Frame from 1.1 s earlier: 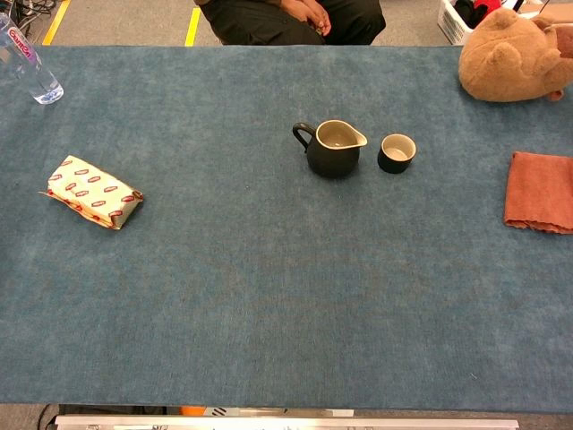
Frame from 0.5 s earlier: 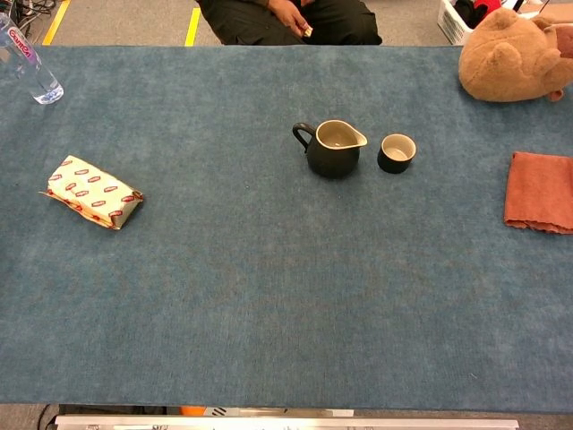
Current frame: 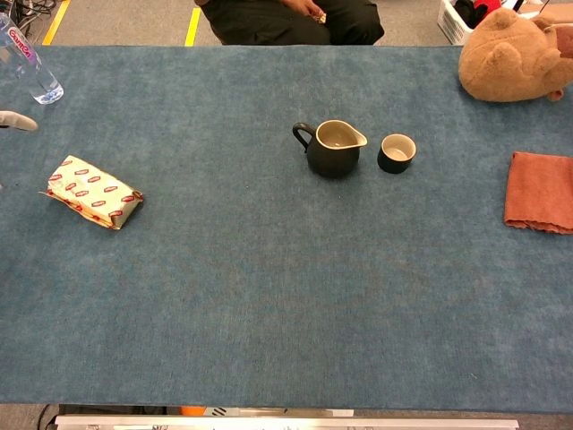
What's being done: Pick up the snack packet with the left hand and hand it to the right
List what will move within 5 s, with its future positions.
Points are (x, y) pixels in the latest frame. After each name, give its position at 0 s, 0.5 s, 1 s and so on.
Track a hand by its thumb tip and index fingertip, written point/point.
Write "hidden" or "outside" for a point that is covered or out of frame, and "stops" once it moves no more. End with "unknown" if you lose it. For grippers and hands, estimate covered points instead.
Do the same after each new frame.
gold snack packet with red logos: (93, 192) (93, 192) (93, 192) (93, 194) (94, 199) (106, 195) (129, 184) (159, 186) (185, 198) (208, 207) (229, 217)
left robot hand: (1, 186)/(37, 126) (37, 198)/(87, 146) (53, 203)/(106, 160) (59, 203)/(102, 167) (66, 203)/(88, 176) (80, 202)/(97, 172) (100, 199)/(117, 163) (125, 208)/(144, 166) (148, 222)/(167, 178) (168, 232)/(189, 185) (188, 239)/(209, 193)
right robot hand: outside outside outside outside outside outside (481, 151)/(437, 51) (372, 190)/(294, 103) (318, 205)/(224, 126) (296, 209)/(197, 133) (288, 218)/(185, 142)

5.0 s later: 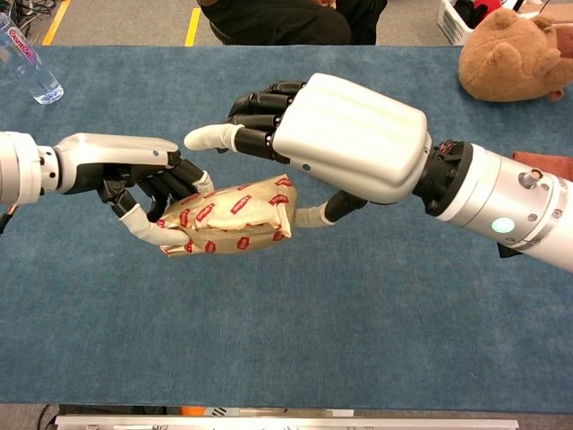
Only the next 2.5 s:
gold snack packet with red logos: (229, 217) (243, 200) (241, 190) (241, 188) (252, 179) (302, 150)
left robot hand: (188, 239)/(209, 193) (203, 221)/(221, 177) (206, 218)/(222, 170) (202, 222)/(218, 174) (179, 245)/(210, 176) (159, 223)/(206, 167)
right robot hand: (288, 218)/(185, 142) (293, 221)/(194, 129) (281, 201)/(225, 154) (278, 186)/(253, 158) (289, 178)/(269, 151) (346, 152)/(326, 120)

